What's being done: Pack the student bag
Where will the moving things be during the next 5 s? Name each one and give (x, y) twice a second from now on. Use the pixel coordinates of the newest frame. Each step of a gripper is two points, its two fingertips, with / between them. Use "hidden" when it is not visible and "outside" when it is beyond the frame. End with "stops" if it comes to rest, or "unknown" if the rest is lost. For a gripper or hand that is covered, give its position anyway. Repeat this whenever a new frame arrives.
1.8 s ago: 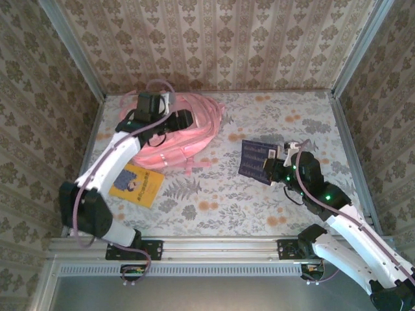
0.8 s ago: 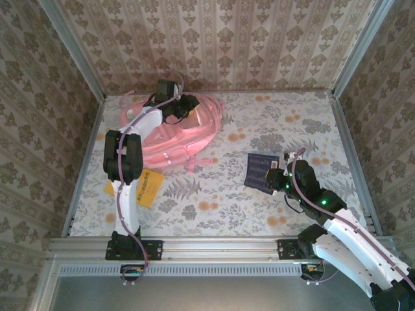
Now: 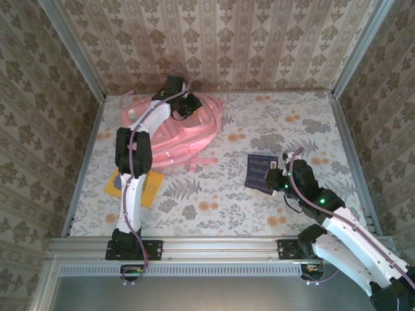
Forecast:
pink backpack: (172, 130) (184, 130) (206, 134) (216, 136) (215, 136) (214, 135) (213, 133) (211, 132) (214, 137) stops
dark blue book: (263, 174) (271, 176) (279, 175) (274, 172) (261, 154) hidden hidden hidden (239, 137) hidden hidden
robot's left gripper: (199, 108)/(201, 107) (213, 103)/(213, 103) (241, 130)/(241, 130) (220, 111)/(220, 111) (221, 110)/(221, 110) (221, 110)/(221, 110) (219, 107)/(219, 107) (214, 104)/(214, 104) (208, 105)/(211, 102) (165, 131)/(175, 123) (128, 176)/(142, 160)
robot's right gripper: (268, 172)/(270, 172) (276, 174)/(278, 175) (287, 172)/(289, 172) (282, 171)/(284, 172) (274, 152)/(275, 153) (251, 139)/(252, 140) (217, 138)/(218, 139) (212, 131)/(222, 140) (251, 136)/(265, 144) (252, 149)/(268, 151) (231, 166)/(247, 162)

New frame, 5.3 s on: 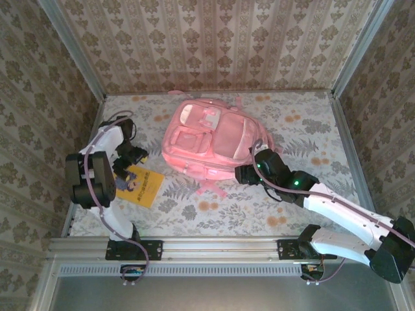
yellow book: (134, 185) (135, 185) (134, 189) (140, 194) (145, 199) (148, 199) (152, 188) (165, 151) (169, 136) stops
robot's left gripper: (128, 178)/(142, 164) (132, 179)/(144, 168) (140, 175)/(140, 175) (144, 178)/(144, 177) (149, 182)/(149, 182) (151, 180)/(151, 180) (132, 172)/(142, 159) (119, 160)/(136, 147) (150, 147)/(159, 135) (157, 130)/(158, 129) (157, 132)/(157, 130)
robot's right gripper: (239, 169)/(256, 165) (241, 169)/(258, 165) (241, 169)/(258, 165) (222, 177)/(237, 172) (168, 191)/(182, 183) (162, 200)/(163, 199) (166, 196)/(168, 195) (175, 157)/(177, 157) (179, 145)/(180, 146) (181, 142)/(181, 143) (196, 135)/(204, 143)

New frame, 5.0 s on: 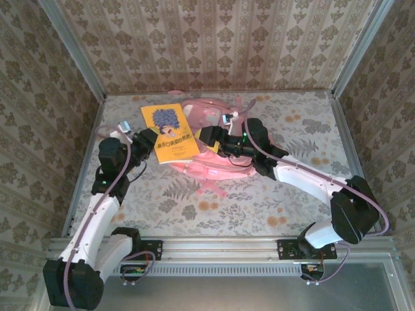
yellow book: (171, 133) (180, 131) (178, 122) (196, 125) (214, 128) (209, 139) (205, 143) (204, 141) (203, 140) stops
robot's left gripper: (157, 132)/(157, 130) (168, 129)/(170, 127) (167, 122)/(168, 120) (172, 130)/(173, 128) (163, 133)/(172, 120) (184, 141)/(190, 132) (184, 138)/(185, 136) (182, 137)/(182, 135) (178, 136)/(178, 134) (180, 136)/(180, 134) (183, 135)/(183, 133)
robot's right gripper: (196, 135)/(204, 143) (191, 141)/(197, 155) (186, 142)/(191, 157) (194, 131)/(195, 135) (222, 132)/(222, 134) (218, 141)/(219, 143) (217, 140)/(219, 148) (217, 139)/(218, 145) (218, 141)/(219, 148) (217, 144)/(218, 149) (217, 146)/(217, 148)

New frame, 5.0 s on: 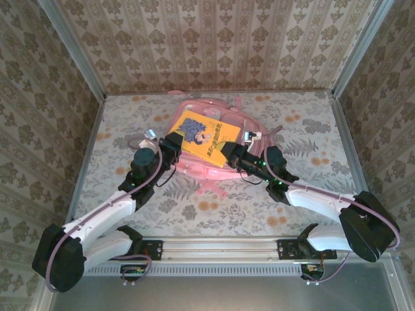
pink backpack: (217, 139) (217, 139) (217, 139) (217, 139) (217, 139) (216, 139) (215, 138) (214, 139) (210, 140) stops
yellow book: (204, 138) (254, 132) (296, 137) (303, 144) (302, 144) (302, 144) (306, 144) (304, 147) (268, 154) (253, 149) hidden
robot's left gripper: (183, 135)/(183, 133) (189, 130)/(197, 122) (238, 129)/(247, 128) (244, 139)/(251, 138) (243, 144)/(249, 143) (243, 142)/(243, 142) (234, 124)/(234, 124) (213, 114)/(213, 114) (212, 115)/(212, 115) stops
robot's right gripper: (217, 146)/(217, 148) (261, 134)/(262, 136) (301, 152)/(302, 154) (304, 153)/(306, 155) (304, 154)/(305, 156) (302, 155)/(304, 157) (309, 152)/(311, 155) (305, 156)/(308, 158) (273, 165)/(274, 166) (264, 157)/(265, 158) (234, 154)/(236, 156)

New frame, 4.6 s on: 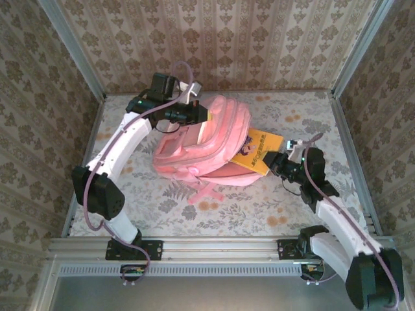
robot's left gripper: (211, 118)/(211, 117) (213, 118)/(214, 118) (202, 114)/(202, 114) (198, 111)/(198, 111) (197, 111)/(197, 111) (202, 117)/(202, 117) (226, 138)/(226, 138) (230, 122)/(230, 122) (205, 129)/(213, 126) (183, 136)/(192, 134) (181, 136)/(189, 132)
robot's right gripper: (260, 155)/(261, 157) (228, 151)/(229, 152) (194, 143)/(206, 148) (208, 142)/(224, 148) (251, 134)/(270, 141) (256, 147)/(265, 152) (273, 149)/(285, 156) (241, 177)/(251, 173) (220, 198)/(227, 188) (216, 190)/(223, 180) (217, 185)/(225, 179)

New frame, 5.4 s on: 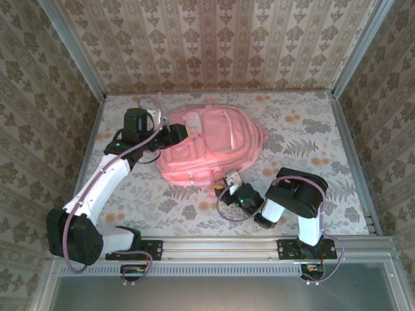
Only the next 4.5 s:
robot's left gripper: (181, 136)/(189, 132) (180, 135)/(188, 131) (180, 135)/(188, 131) (181, 135)/(188, 132) (175, 141)/(184, 136) (172, 148)/(181, 144) (173, 148)/(182, 144) (171, 151)/(181, 146) (166, 185)/(175, 176) (175, 186)/(182, 178)

